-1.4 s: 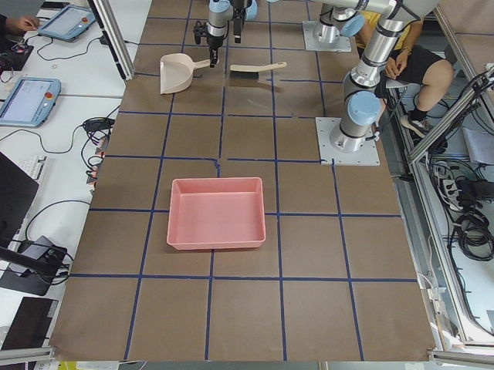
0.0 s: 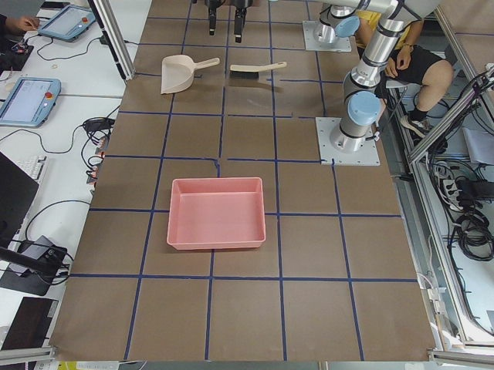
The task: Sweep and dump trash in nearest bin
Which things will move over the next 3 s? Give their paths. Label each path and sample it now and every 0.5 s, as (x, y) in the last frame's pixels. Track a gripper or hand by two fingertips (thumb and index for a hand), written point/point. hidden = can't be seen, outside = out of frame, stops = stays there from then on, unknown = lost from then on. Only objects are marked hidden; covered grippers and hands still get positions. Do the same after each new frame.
middle hand: (397, 74)/(394, 78) (397, 81)/(394, 86) (397, 88)/(394, 93) (397, 91)/(395, 98) stops
robot's right gripper: (213, 36)/(213, 25) outside outside stops

